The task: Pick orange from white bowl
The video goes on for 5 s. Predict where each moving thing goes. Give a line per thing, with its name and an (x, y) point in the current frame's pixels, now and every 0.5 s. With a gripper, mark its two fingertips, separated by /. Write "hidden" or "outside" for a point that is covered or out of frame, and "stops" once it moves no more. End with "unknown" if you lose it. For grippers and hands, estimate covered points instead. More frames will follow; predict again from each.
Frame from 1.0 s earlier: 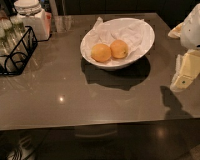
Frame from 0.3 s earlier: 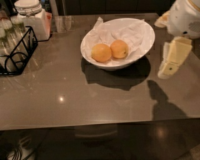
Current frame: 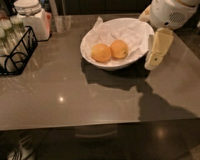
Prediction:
robot gripper with beige fingers: (149, 68)/(141, 19) (147, 63)/(138, 16) (137, 53)/(127, 11) (132, 47)/(124, 8) (127, 41)/(120, 6) (124, 38)/(119, 11) (123, 37)/(119, 14) (123, 39)/(120, 23) (122, 41)/(120, 22) (124, 49)/(122, 25) (124, 55)/(123, 32)

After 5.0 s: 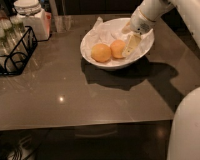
orange: (119, 49) (119, 49) (119, 49) (119, 49) (119, 49) (119, 49) (119, 50) (120, 50) (121, 49) (125, 43) (133, 39)
robot gripper with beige fingers: (124, 55)/(123, 32) (123, 58)/(121, 36) (121, 59)/(120, 39) (121, 58)/(120, 39) (118, 56)/(117, 39) (116, 59)/(116, 41) (115, 59)/(115, 42) (115, 58)/(116, 43) (116, 56)/(117, 43) (120, 50)/(121, 37) (126, 47)/(128, 32)

